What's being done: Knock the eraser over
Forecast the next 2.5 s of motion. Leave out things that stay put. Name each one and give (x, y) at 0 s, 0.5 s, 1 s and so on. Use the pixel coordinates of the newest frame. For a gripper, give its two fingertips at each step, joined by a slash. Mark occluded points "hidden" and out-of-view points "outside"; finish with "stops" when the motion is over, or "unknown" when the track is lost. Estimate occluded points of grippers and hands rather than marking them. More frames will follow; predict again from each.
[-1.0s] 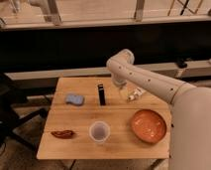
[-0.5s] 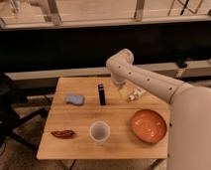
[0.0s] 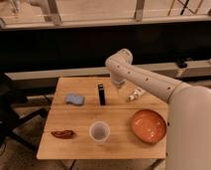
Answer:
black eraser: (102, 95) (102, 95) (102, 95) (102, 95) (101, 95) (97, 96)
robot's right gripper: (121, 97)/(114, 85) (117, 93)/(115, 90) (112, 93)/(111, 91) (109, 94)/(108, 92) (107, 94)/(106, 93) (106, 95)/(104, 93)

